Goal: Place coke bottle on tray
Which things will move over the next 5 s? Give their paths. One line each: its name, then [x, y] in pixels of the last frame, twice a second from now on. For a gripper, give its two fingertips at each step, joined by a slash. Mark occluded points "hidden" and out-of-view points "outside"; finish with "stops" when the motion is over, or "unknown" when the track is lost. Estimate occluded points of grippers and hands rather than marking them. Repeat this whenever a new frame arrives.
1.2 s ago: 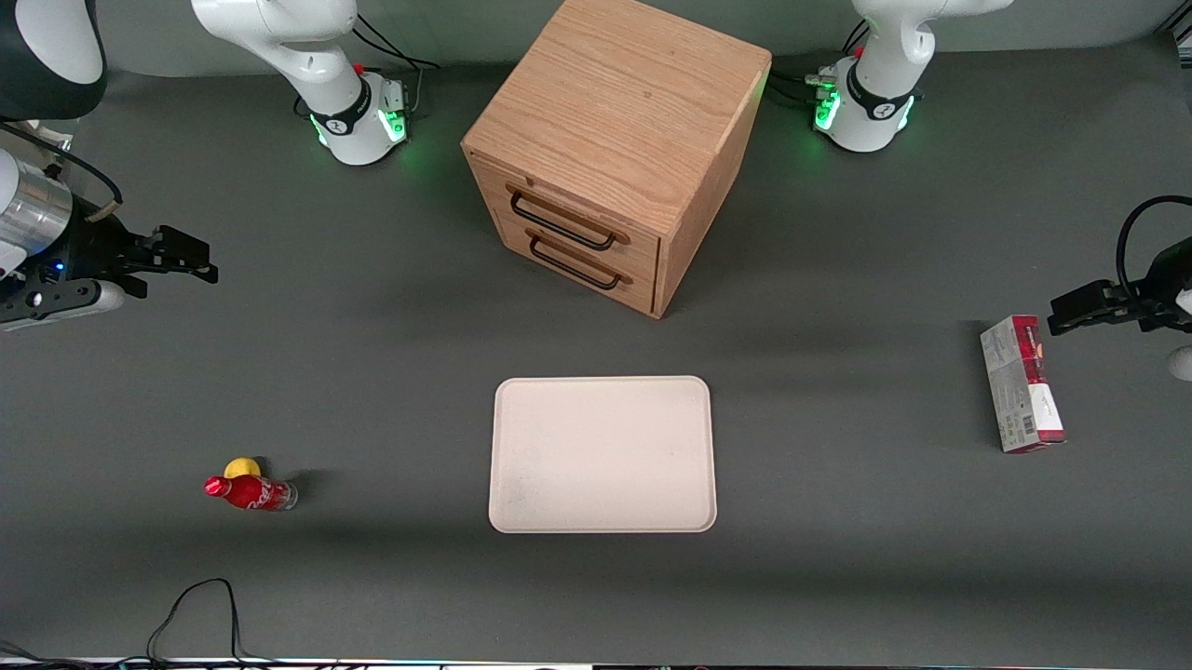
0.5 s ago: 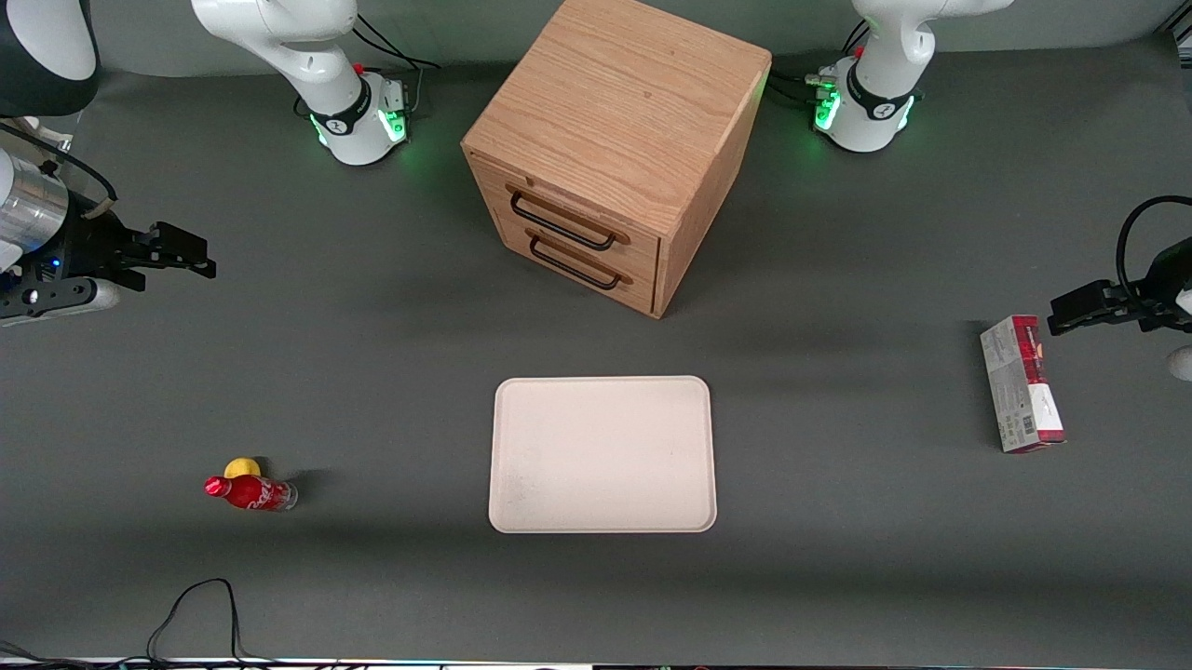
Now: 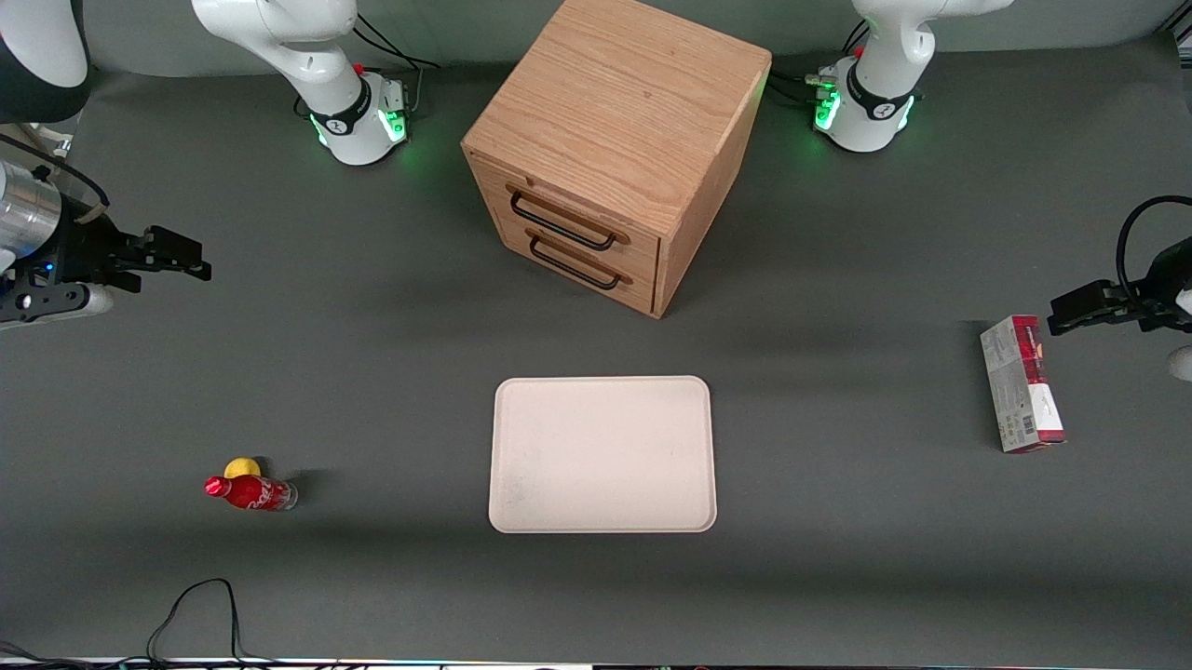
red coke bottle: [253, 493] [253, 493] [253, 493] [253, 493] [253, 493] [253, 493] [253, 493] [253, 493] [253, 493] [242, 472] [215, 417]
gripper: [143, 286]/[207, 274] [93, 387]/[160, 379] [93, 441]/[156, 433] [141, 466]/[200, 459] [193, 490]/[247, 483] [196, 493]/[251, 485] [202, 494]/[250, 486] [213, 494]/[241, 489] [215, 493]/[234, 491] [211, 482]/[230, 479] [138, 412]/[160, 408]

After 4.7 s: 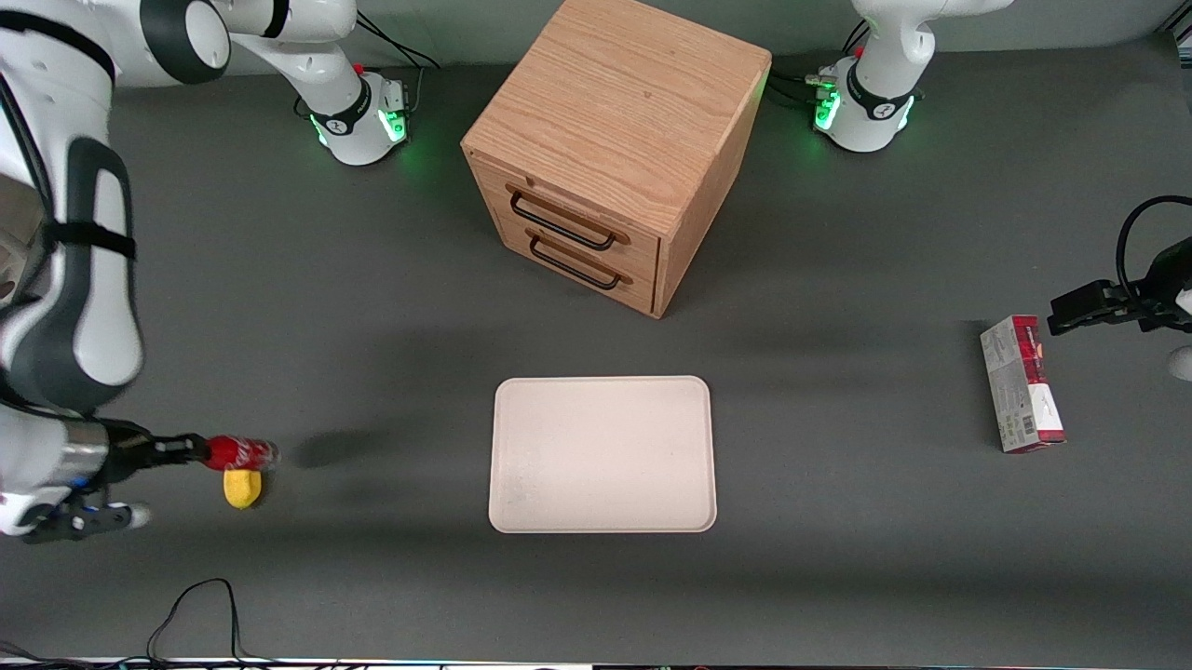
red coke bottle: [231, 452] [201, 387] [234, 369] [344, 408] [454, 448] [511, 477] stops
gripper: [189, 457]/[209, 454] [114, 371]/[137, 367] [168, 348]/[191, 344] [342, 384]/[364, 385] [456, 438]/[476, 441] [488, 464]/[507, 467] [487, 469]/[506, 473] [465, 464]/[518, 474] [348, 418]/[412, 421] [195, 310]/[261, 305] [172, 275]/[238, 267]

